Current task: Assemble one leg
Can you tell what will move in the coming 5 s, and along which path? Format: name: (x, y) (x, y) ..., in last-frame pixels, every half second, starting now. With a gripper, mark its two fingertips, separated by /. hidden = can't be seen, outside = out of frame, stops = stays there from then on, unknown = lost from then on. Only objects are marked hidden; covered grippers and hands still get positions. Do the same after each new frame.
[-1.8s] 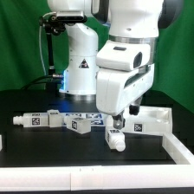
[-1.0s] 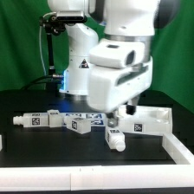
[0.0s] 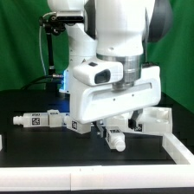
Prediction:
white table leg: (115, 138) (115, 138) (100, 129) (85, 120) (69, 117) (54, 121) (46, 130) (42, 134) stops
gripper: (104, 136)/(130, 129) (106, 147)/(131, 140) (113, 145)/(124, 142) (94, 129)/(105, 126) (57, 119)/(69, 116) (45, 130)/(56, 126) (38, 140)/(50, 137) (32, 142)/(56, 134) (66, 105)/(94, 102) (88, 102)/(116, 101) (100, 101)/(125, 103)

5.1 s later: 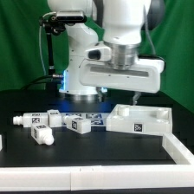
white square tabletop: (140, 120) (140, 120) (140, 120) (141, 120) (147, 119) (133, 98) (129, 99) (128, 108) (127, 119) (128, 130) (131, 142)
gripper: (105, 102)/(130, 104) (105, 106)/(130, 108) (109, 117)/(132, 119) (111, 117)/(129, 119) (119, 118)/(121, 118) (97, 95)/(100, 94) (94, 92)/(97, 92) (82, 111)/(84, 111) (82, 113)/(85, 112) (85, 135)/(88, 135) (83, 138)/(86, 138)

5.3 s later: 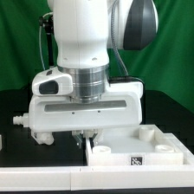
white square tabletop: (133, 148) (137, 153) stops
gripper: (85, 148)/(88, 148) (91, 156)/(94, 156) (84, 156)/(100, 156) (76, 131)/(109, 131) (80, 122)/(112, 122) (88, 114)/(114, 110) (87, 115)/(109, 110) (93, 117)/(114, 112) (87, 119)/(107, 113) (81, 120)/(101, 113) (78, 120)/(99, 115)

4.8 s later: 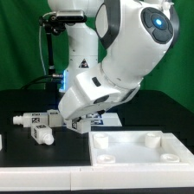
white table leg: (78, 125) (78, 125) (78, 125) (78, 125) (83, 115) (91, 100) (96, 96) (109, 87) (118, 92) (126, 101) (143, 105)
gripper: (77, 120)/(98, 113) (78, 121)/(98, 116) (75, 126)/(95, 120) (71, 126)/(91, 121) (76, 125)/(87, 123) (94, 101)/(103, 98) (95, 96)/(105, 94) (111, 76)/(122, 75) (119, 89)/(131, 88) (129, 88)/(142, 88) (136, 98)/(148, 99)

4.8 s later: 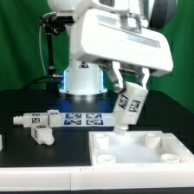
white table leg: (130, 107) (163, 103) (161, 107) (161, 109) (172, 113) (173, 126) (173, 135) (174, 138) (175, 139) stops
gripper: (124, 92)/(137, 93) (164, 85)/(176, 85) (154, 93)/(168, 92) (153, 95)/(167, 94) (161, 94)/(175, 92) (165, 113)/(179, 111) (164, 120)/(178, 118) (165, 127)/(179, 124) (165, 125)/(180, 123) (157, 126)/(187, 123) (157, 126)/(189, 122)

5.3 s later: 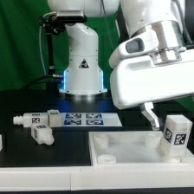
white table leg: (176, 139) (178, 139) (178, 139) (178, 139) (177, 139) (177, 139) (176, 139) (172, 139) stops
gripper: (162, 127)/outside (167, 129)/outside (164, 130)/outside (154, 127)/(190, 121) (152, 129)/(187, 123) (154, 131)/(191, 126) (157, 131)/(187, 127) (163, 129)/(180, 127) (162, 128)/(176, 129) (160, 128)/(179, 129) (150, 131)/(188, 126)

